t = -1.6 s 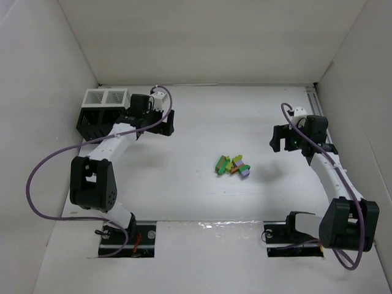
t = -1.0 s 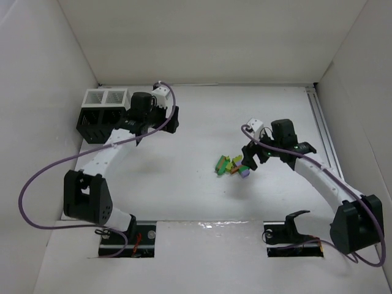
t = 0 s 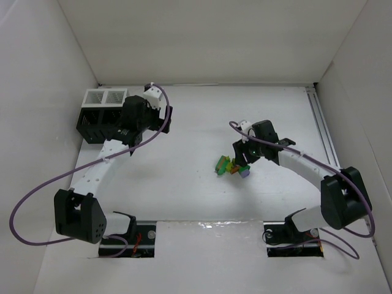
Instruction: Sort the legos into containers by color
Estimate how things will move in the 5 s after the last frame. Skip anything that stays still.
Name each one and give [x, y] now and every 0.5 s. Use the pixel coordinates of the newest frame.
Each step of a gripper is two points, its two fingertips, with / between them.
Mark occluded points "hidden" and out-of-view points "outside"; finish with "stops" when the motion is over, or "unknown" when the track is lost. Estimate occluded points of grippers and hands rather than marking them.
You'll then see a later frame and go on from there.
lime green lego brick: [237, 159] hidden hidden hidden hidden hidden [236, 151] [225, 133] [214, 120] [207, 116] [202, 117]
purple lego brick: [245, 173] [245, 173] [245, 173] [246, 173] [247, 172] [245, 172] [246, 164] hidden hidden hidden hidden
green lego brick: [244, 168] [244, 168] [244, 168] [244, 168] [245, 168] [243, 168] [243, 160] [233, 144] hidden hidden hidden
orange and purple lego piece: [237, 167] [237, 167] [237, 168] [237, 168] [239, 168] [236, 168] [238, 160] [227, 142] [217, 130] [209, 127] [204, 128]
robot's left gripper: [149, 113]/[171, 120] [147, 111]/[169, 118] [145, 116]/[167, 123] [145, 116]/[167, 123] [145, 116]/[167, 123] [145, 116]/[167, 123] [153, 116]/[174, 124] [177, 104]/[193, 110] [192, 113]/[203, 119] [196, 115]/[206, 120] [199, 115]/[205, 119]
robot's right gripper: [235, 162]/[244, 156] [235, 162]/[245, 156] [233, 163]/[242, 157] [234, 164]/[241, 159] [235, 165]/[242, 161] [235, 165]/[239, 161] [235, 163]/[240, 159] [227, 134]/[232, 130] [215, 125]/[220, 120] [206, 123]/[210, 117] [201, 125]/[205, 118]

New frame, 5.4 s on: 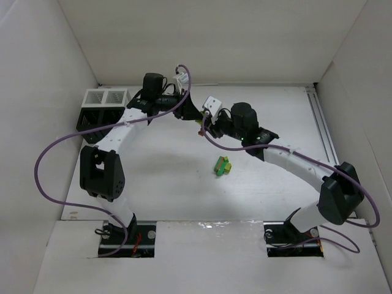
lime green lego brick: [200, 118] [191, 104] [139, 83] hidden hidden [118, 98] hidden hidden hidden hidden hidden
purple lego brick: hidden hidden hidden hidden hidden hidden [216, 105] [211, 95] [207, 89] stops
green lego brick: hidden hidden hidden hidden hidden hidden [217, 101] [213, 91] [210, 87] stops
orange and purple lego piece: [203, 129] [215, 135] [219, 132] [219, 129] [220, 126] [217, 121] [215, 103] [211, 84] [210, 78] stops
robot's left gripper: [201, 115]/[204, 117] [195, 106]/[198, 107] [130, 78]/[136, 78] [117, 88]/[123, 87] [110, 88]/[117, 87] [108, 92]/[123, 89] [143, 81]/[156, 84] [175, 95]/[188, 99] [195, 91]/[207, 93] [201, 83]/[214, 86] [199, 86]/[211, 88]
robot's right gripper: [201, 125]/[205, 118] [212, 132]/[216, 125] [218, 130]/[222, 124] [217, 125]/[222, 119] [219, 122]/[224, 116] [216, 118]/[221, 112] [217, 97]/[222, 96] [219, 74]/[223, 79] [215, 76]/[217, 82] stops

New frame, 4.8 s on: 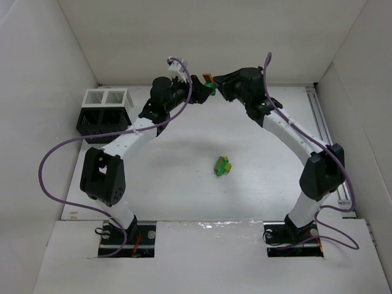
purple lego brick: [207, 90] hidden [206, 90] [206, 90] [204, 98] [191, 109] [183, 118] [185, 127] [187, 133] [187, 131] [187, 128]
green lego brick: [211, 89] [210, 90] [210, 90] [211, 90] [208, 97] [196, 108] [187, 119] [190, 129] [192, 135] [192, 132] [192, 129]
orange and purple lego piece: [210, 80] [209, 81] [210, 81] [212, 80] [219, 83] [230, 110] [229, 142] [226, 146] stops
robot's left gripper: [200, 86]/[212, 89] [200, 85]/[211, 87] [199, 88]/[211, 90] [204, 89]/[210, 90] [202, 98]/[207, 99] [189, 108]/[194, 110] [182, 118]/[186, 121] [186, 129]/[188, 134] [188, 132]/[190, 137] [189, 128]/[191, 133] [187, 126]/[189, 131]
robot's right gripper: [215, 78]/[217, 84] [213, 80]/[215, 86] [216, 78]/[218, 85] [217, 78]/[219, 84] [229, 75]/[232, 81] [229, 108]/[235, 109] [228, 131]/[234, 123] [205, 127]/[205, 113] [199, 137]/[195, 123] [194, 136]/[191, 127] [193, 133]/[191, 126]

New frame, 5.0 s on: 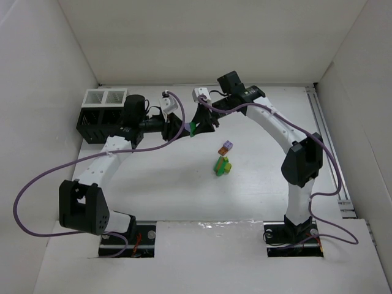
purple lego brick: [187, 128] [158, 113] [142, 96] hidden hidden hidden hidden hidden [97, 98] hidden hidden
green lego brick: [192, 129] [209, 124] [218, 111] [228, 100] [226, 96] [222, 93] [213, 94] [213, 91] [211, 88] [196, 83] [149, 94]
robot's left gripper: [187, 126]/[189, 131] [155, 112]/[159, 117] [137, 92]/[143, 93] [115, 61]/[122, 62] [109, 78]/[116, 78] [97, 84]/[104, 84] [92, 91]/[98, 91] [87, 89]/[94, 88] [88, 90]/[98, 89] [90, 80]/[106, 77] [61, 54]/[90, 49]
robot's right gripper: [193, 133]/[191, 126] [215, 131]/[215, 125] [218, 113]/[220, 107] [227, 99]/[231, 95] [227, 97]/[231, 93] [224, 96]/[227, 92] [211, 95]/[214, 92] [210, 94]/[213, 90] [209, 89]/[211, 86] [193, 85]/[196, 82] [145, 96]/[148, 91]

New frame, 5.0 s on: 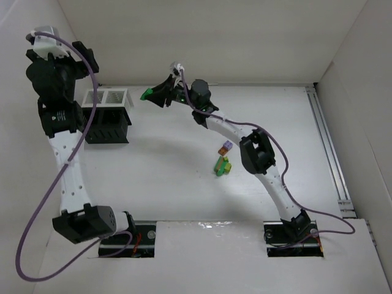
green lego brick: [147, 94] [154, 93] [172, 99] [164, 102] [162, 101] [161, 101] [160, 100] [160, 100] [140, 109] [116, 114] [111, 112]
robot's left gripper: [61, 54]/[89, 49] [113, 93]/[128, 101] [144, 102]/[151, 113] [151, 98]/[157, 110] [156, 102]/[160, 114] [157, 100]/[160, 111] [158, 102]/[161, 109] [159, 104]/[161, 108] [144, 112]/[147, 115] [111, 117]/[117, 119] [104, 115]/[110, 115]
robot's right gripper: [145, 96]/[148, 91] [152, 95]/[154, 91] [173, 101]/[170, 96] [163, 106]/[161, 101] [161, 103]/[160, 98] [161, 104]/[159, 99] [160, 104]/[159, 99] [159, 104]/[159, 99] [175, 94]/[179, 81] [196, 100]/[207, 87] [205, 104]/[217, 92]

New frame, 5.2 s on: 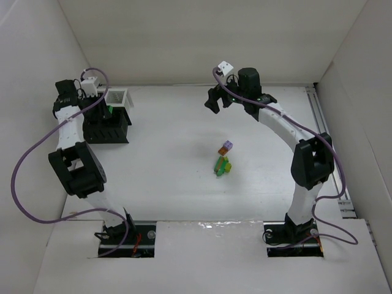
orange and purple lego piece: [225, 148] [225, 148] [225, 148] [225, 148] [225, 148] [225, 148] [225, 148] [225, 148] [225, 148] [216, 133] [194, 96]
robot's left gripper: [105, 115]/[111, 115] [105, 115]/[116, 114] [119, 90]/[132, 96] [121, 92]/[133, 96] [121, 99]/[133, 102] [120, 98]/[133, 102] [120, 98]/[133, 102] [121, 99]/[133, 102] [121, 100]/[133, 103] [123, 100]/[135, 103] [136, 98]/[145, 101]
robot's right gripper: [205, 104]/[218, 92] [210, 109]/[223, 96] [237, 122]/[238, 108] [234, 140]/[226, 128] [230, 146]/[221, 138] [230, 149]/[221, 141] [232, 152]/[222, 143] [230, 149]/[223, 143] [231, 150]/[224, 144] [227, 148]/[222, 143] [197, 99]/[198, 92]

